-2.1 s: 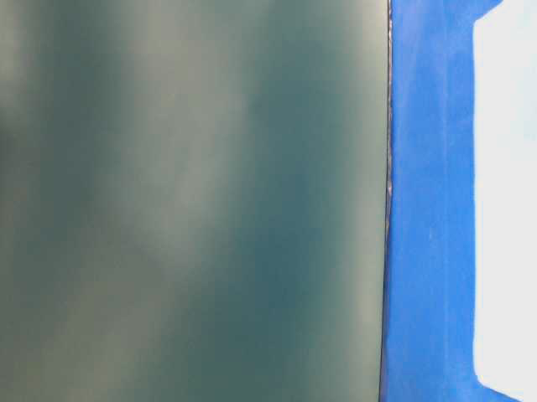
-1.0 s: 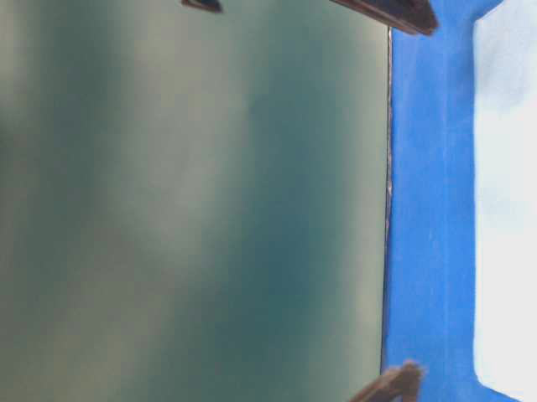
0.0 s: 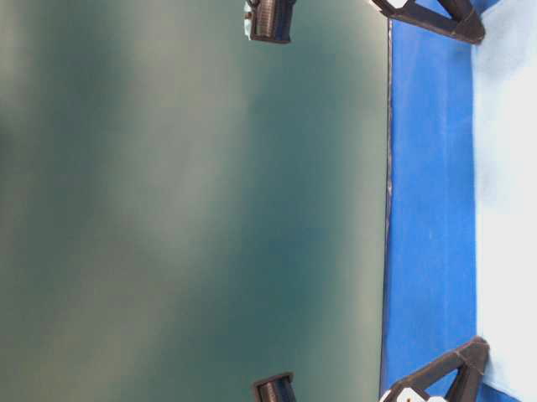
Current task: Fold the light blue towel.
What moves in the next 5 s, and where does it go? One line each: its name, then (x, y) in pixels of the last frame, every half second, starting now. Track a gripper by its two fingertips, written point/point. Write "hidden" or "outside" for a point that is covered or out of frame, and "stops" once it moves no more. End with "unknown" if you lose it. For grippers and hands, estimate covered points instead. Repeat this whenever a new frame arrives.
light blue towel: (507, 199) (492, 199) (497, 194) (503, 189) hidden hidden hidden hidden hidden hidden hidden
left gripper: (480, 339)/(486, 345) (446, 347)/(453, 354) (461, 362)/(470, 371) (477, 372)/(487, 382) outside outside outside outside outside outside outside
right gripper: (477, 42)/(482, 37) (445, 43)/(451, 38) (450, 25)/(456, 21) (459, 12)/(466, 8) outside outside outside outside outside outside outside

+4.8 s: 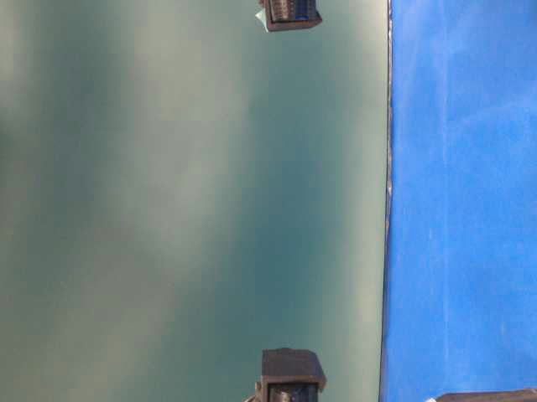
light blue towel: hidden hidden hidden hidden (422, 190) (418, 162) (415, 130) (420, 82) (424, 35) (447, 14) (480, 103)
left gripper: outside outside outside outside (331, 348)/(344, 353) (349, 245)/(362, 254) (361, 148)/(375, 159) (352, 73)/(366, 78) (342, 0)/(357, 0) outside (535, 106)/(535, 117)
right gripper: outside outside outside outside outside outside (291, 97)/(297, 91) (293, 93)/(299, 87) (294, 89)/(300, 83) outside (364, 166)/(369, 160)

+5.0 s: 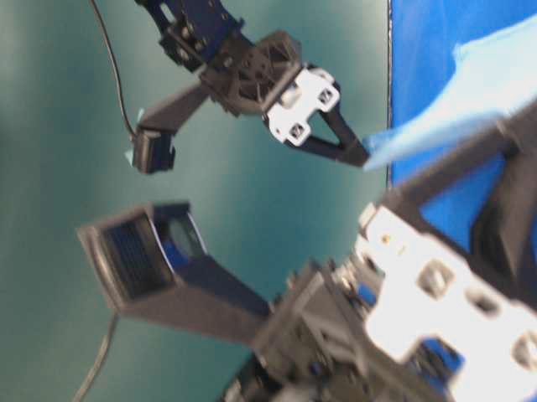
light blue towel: (480, 102) (484, 126) (484, 136) (493, 152) (492, 155) (492, 155) (492, 155) (492, 155) (492, 155) (493, 156) (484, 155)
left gripper: (535, 102)/(535, 114) (535, 173)/(535, 184) (535, 185)/(535, 207) (520, 234)/(534, 273) (330, 303)/(347, 345) (267, 380)/(278, 387) (265, 376)/(278, 383) (333, 274)/(342, 279) (421, 218)/(429, 224) (456, 212)/(464, 217) (438, 216)/(445, 220)
right gripper: (363, 165)/(368, 159) (368, 186)/(373, 179) (368, 187)/(374, 182) (373, 176)/(381, 170) (316, 69)/(332, 61) (294, 8)/(302, 4) (293, 11)/(302, 7) (353, 57)/(361, 52) (428, 86)/(435, 79) (459, 98)/(465, 92) (437, 98)/(443, 93)

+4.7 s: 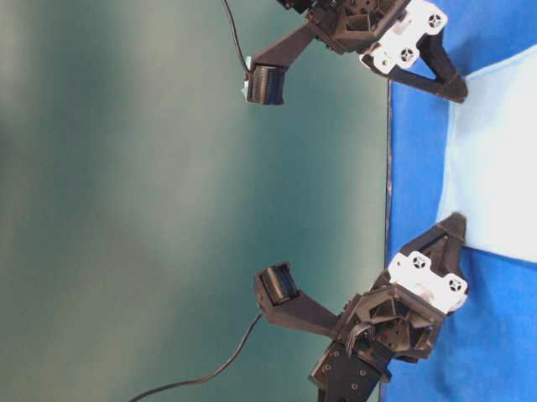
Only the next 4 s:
light blue towel: (493, 157) (478, 154) (463, 151) (479, 149) (502, 146) (524, 144) (525, 148) stops
left gripper: (456, 215)/(464, 219) (427, 216)/(434, 221) (397, 217)/(405, 222) (434, 238)/(439, 250) (486, 263)/(488, 284) (535, 289)/(535, 318) (532, 280)/(534, 310) (400, 289)/(441, 329) outside
right gripper: (460, 101)/(466, 95) (424, 97)/(430, 91) (388, 92)/(394, 86) outside outside outside outside outside outside

